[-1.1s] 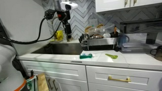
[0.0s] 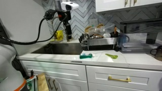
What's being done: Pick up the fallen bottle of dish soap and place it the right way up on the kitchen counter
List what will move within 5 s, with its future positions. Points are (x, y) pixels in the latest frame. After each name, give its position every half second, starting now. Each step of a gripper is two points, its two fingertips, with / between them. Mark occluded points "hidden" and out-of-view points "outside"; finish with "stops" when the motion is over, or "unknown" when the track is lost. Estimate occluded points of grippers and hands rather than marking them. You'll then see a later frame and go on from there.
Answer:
green dish soap bottle: (87, 56) (87, 56) (87, 56) (87, 56) (87, 56) (87, 56) (87, 56) (87, 56) (87, 56) (87, 55) (87, 52)
gripper: (70, 39)/(68, 34) (75, 55)/(75, 46) (85, 58)/(84, 50) (88, 57)/(87, 49) (88, 56)/(87, 49) (88, 56)/(87, 49) (88, 57)/(87, 52) (91, 58)/(90, 52) (90, 58)/(90, 54) (90, 58)/(90, 55) (91, 51)/(91, 49)

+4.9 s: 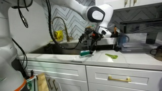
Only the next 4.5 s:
green dish soap bottle: (87, 53) (86, 49) (88, 50) (92, 51) (93, 51) (93, 50) stops
gripper: (91, 54)/(90, 52) (90, 48)/(90, 46) (90, 48)/(92, 46) (94, 48)/(95, 46) (94, 49)/(96, 47) (95, 49)/(96, 46) (95, 48)/(96, 45) (97, 46)/(98, 42) (98, 40)/(99, 35) (91, 37)/(93, 31)

